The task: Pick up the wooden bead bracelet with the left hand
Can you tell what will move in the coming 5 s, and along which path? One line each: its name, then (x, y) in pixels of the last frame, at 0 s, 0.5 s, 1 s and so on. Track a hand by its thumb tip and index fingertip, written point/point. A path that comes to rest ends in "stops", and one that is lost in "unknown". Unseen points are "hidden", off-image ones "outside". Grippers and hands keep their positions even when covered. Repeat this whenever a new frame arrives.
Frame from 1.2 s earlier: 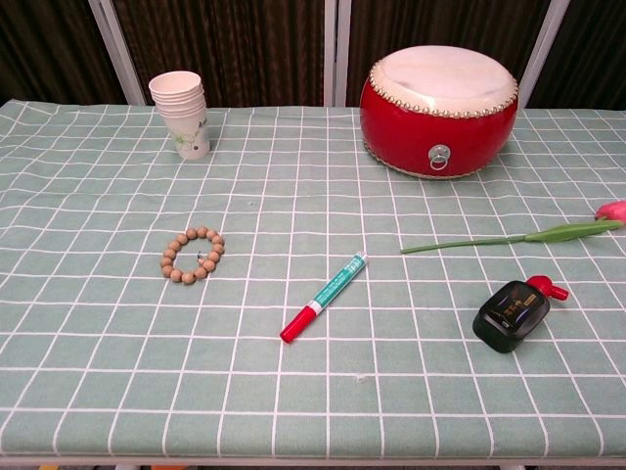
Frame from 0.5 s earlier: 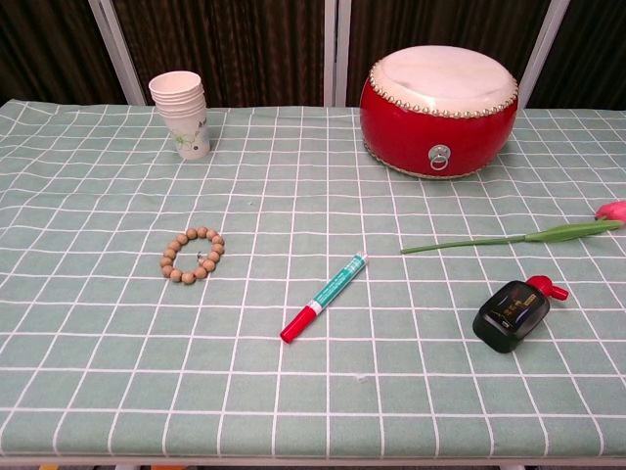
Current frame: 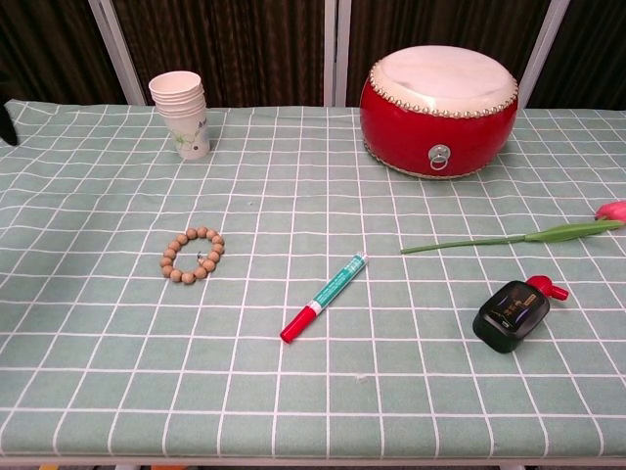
wooden bead bracelet: (193, 255) (193, 255) (193, 255) (193, 253) (189, 249) (182, 242) (183, 215) (174, 189) (158, 184) (144, 189) (135, 190)
five-fingered robot hand: (0, 196)/(15, 144) (111, 266)/(148, 228) (145, 282)/(180, 250) (162, 279)/(182, 259) (171, 267)/(177, 254) (178, 251)/(173, 239) (172, 194)/(171, 194) (153, 146)/(167, 160) (135, 126)/(150, 155) (141, 133)/(127, 171) (136, 133)/(110, 175)

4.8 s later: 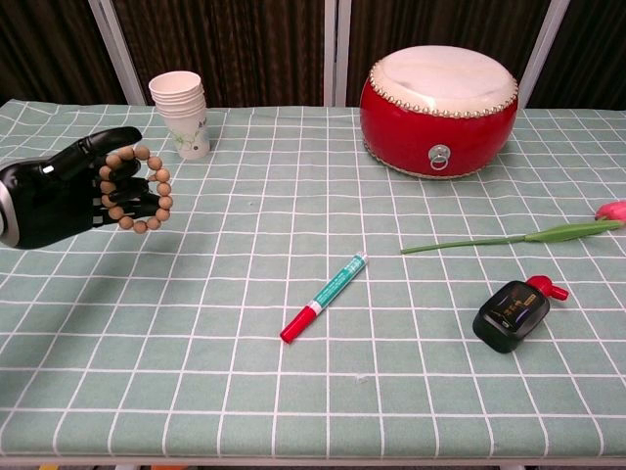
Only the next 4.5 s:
wooden bead bracelet: (136, 189) (132, 193) (130, 196) (130, 196) (129, 196) (133, 190) (150, 185) (144, 165) (169, 210) (181, 276)
five-fingered robot hand: (141, 135)/(112, 174) (137, 141)/(105, 178) (139, 152)/(100, 181) (133, 145)/(100, 181) (130, 152)/(99, 180) (125, 150)/(109, 175) (121, 162)/(133, 176) (113, 135)/(141, 153) (135, 161)/(160, 172) (141, 190)/(158, 191)

